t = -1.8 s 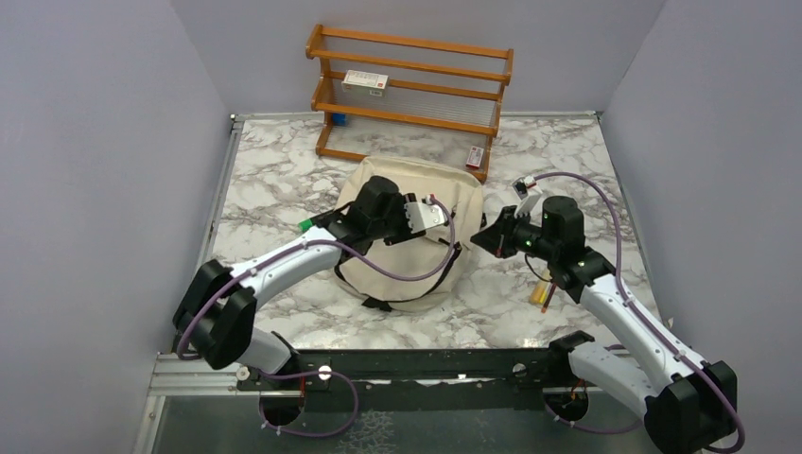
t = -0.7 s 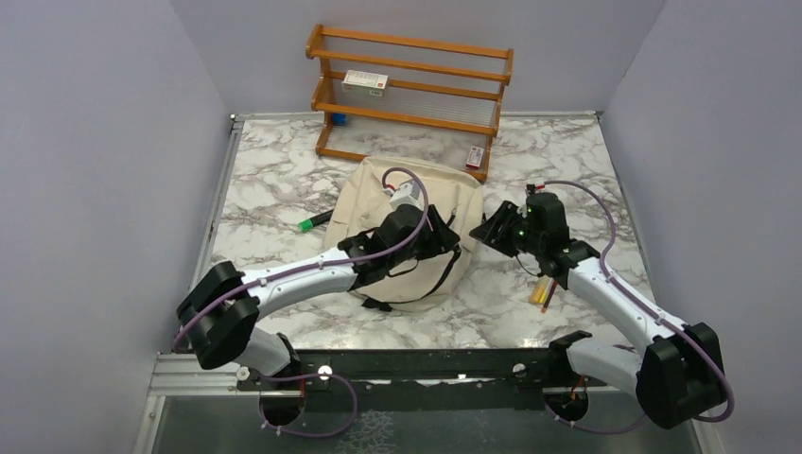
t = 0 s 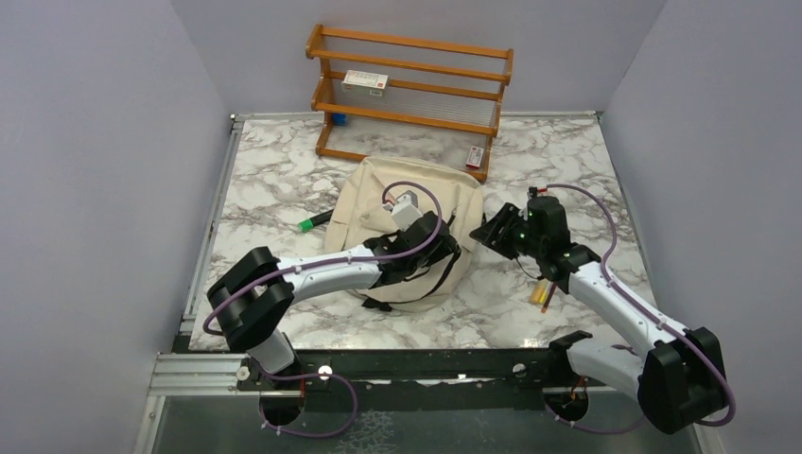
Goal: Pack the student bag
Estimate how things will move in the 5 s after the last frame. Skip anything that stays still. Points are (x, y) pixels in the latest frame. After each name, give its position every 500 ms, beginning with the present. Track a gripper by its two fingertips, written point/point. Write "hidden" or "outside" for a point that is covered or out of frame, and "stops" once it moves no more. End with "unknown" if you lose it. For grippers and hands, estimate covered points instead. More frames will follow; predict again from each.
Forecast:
robot's left gripper: (440, 248)/(454, 240) (445, 244)/(457, 238) (446, 243)/(449, 242) (449, 236)/(449, 236) (449, 230)/(449, 230) (453, 241)/(453, 241) (460, 245)/(460, 245) (461, 251)/(461, 251) (442, 267)/(442, 267) (419, 276)/(419, 276) (401, 275)/(421, 292)
robot's right gripper: (472, 233)/(482, 240) (473, 233)/(484, 240) (474, 235)/(484, 242) (475, 238)/(485, 245) (468, 237)/(481, 247) (459, 223)/(474, 236) (455, 225)/(462, 230) (459, 224)/(459, 224) stops

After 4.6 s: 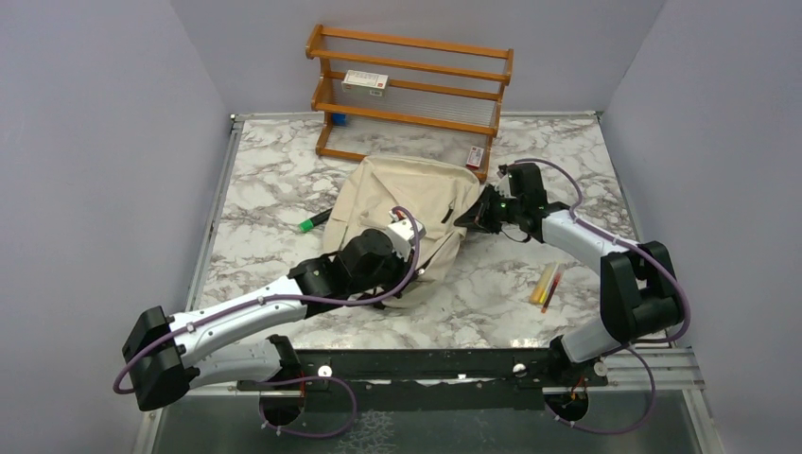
cream backpack: (402, 229) (405, 229) (406, 229) (407, 229) (415, 232) (417, 235) stops
robot's left gripper: (417, 277)/(417, 277) (399, 273)/(422, 294) (397, 277)/(413, 294) (398, 266)/(398, 266) (399, 258)/(399, 258) (412, 268)/(416, 275) (414, 285)/(429, 308) (398, 279)/(423, 300) (405, 269)/(436, 277) (420, 278)/(446, 284) (432, 291)/(452, 297)
robot's right gripper: (458, 222)/(459, 222) (463, 219)/(464, 220) (463, 220)/(464, 220) (465, 220)/(466, 220) (471, 219)/(473, 220) (472, 220)/(474, 221) (470, 225)/(471, 226) (476, 222)/(491, 229) (480, 251)/(495, 263) (462, 278)/(475, 290) (459, 292)/(464, 297)

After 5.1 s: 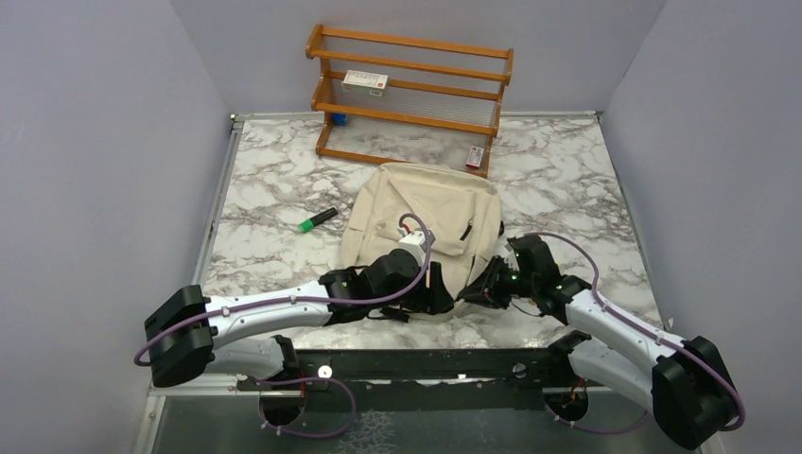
robot's left gripper: (435, 295)/(452, 300) (440, 315)/(454, 322) (434, 311)/(453, 320) (434, 311)/(454, 320) (425, 292)/(445, 301) (432, 304)/(434, 305) (432, 314)/(432, 314) (431, 302)/(431, 302) (435, 306)/(435, 306) (437, 311)/(447, 318) (443, 307)/(456, 317)

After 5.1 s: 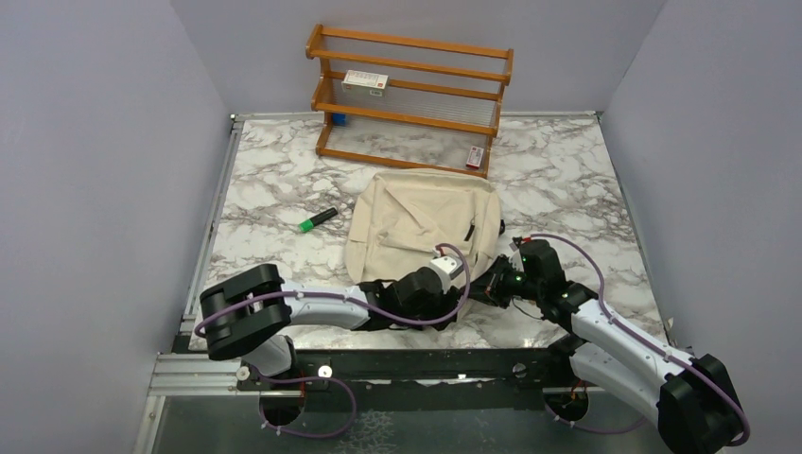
robot's left gripper: (444, 306)/(457, 316) (459, 308)/(464, 312) (463, 310)/(463, 310) (458, 313)/(458, 313) (456, 314)/(456, 314) (455, 315)/(456, 315) (453, 323)/(453, 323) (457, 319)/(463, 325) (459, 322)/(467, 328) (455, 317)/(463, 323) (466, 314)/(466, 314)

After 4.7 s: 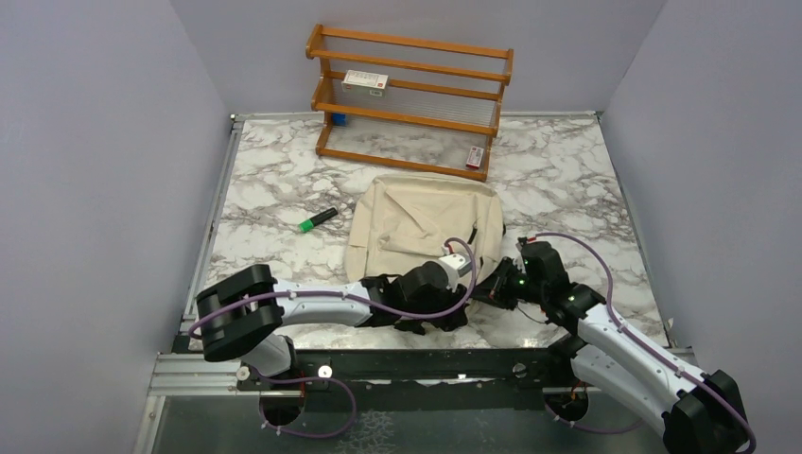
robot's left gripper: (459, 315)/(467, 321) (466, 314)/(466, 314) (460, 305)/(460, 305) (462, 316)/(467, 319) (457, 320)/(468, 328) (459, 315)/(472, 324) (462, 314)/(464, 316) (465, 314)/(466, 314) (467, 320)/(467, 320) (464, 328)/(464, 328) (469, 324)/(469, 324)

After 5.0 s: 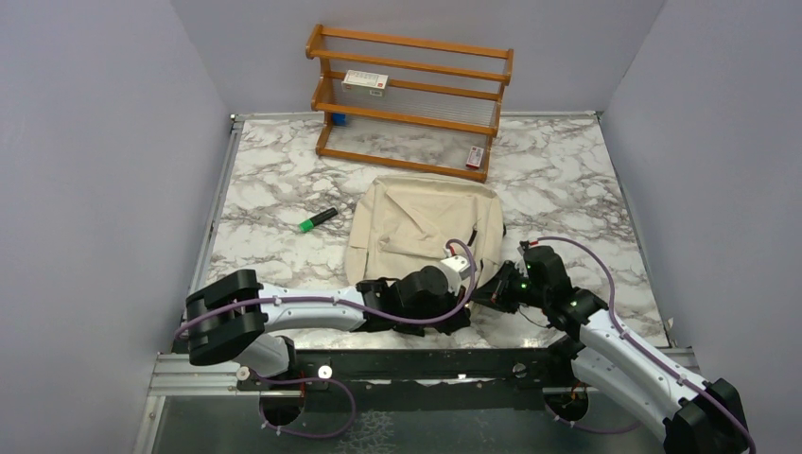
cream backpack: (424, 250) (424, 250) (424, 250) (424, 250) (424, 250) (424, 250) (424, 250) (424, 249) (425, 247) (432, 244) (442, 243)
robot's left gripper: (470, 323)/(470, 323) (468, 312)/(468, 312) (461, 307)/(464, 309) (460, 309)/(467, 315) (464, 310)/(467, 312) (464, 314)/(464, 314) (464, 320)/(464, 320) (459, 319)/(459, 319) (441, 311)/(441, 311) (422, 308)/(422, 308) (417, 305)/(417, 305)
robot's right gripper: (471, 295)/(471, 296) (471, 295)/(471, 295) (471, 295)/(471, 296) (471, 295)/(471, 296) (471, 296)/(472, 296) (471, 293)/(476, 297) (470, 291)/(480, 299) (471, 284)/(472, 284) (472, 271)/(472, 272) (484, 264)/(485, 264) (506, 262)/(506, 263)

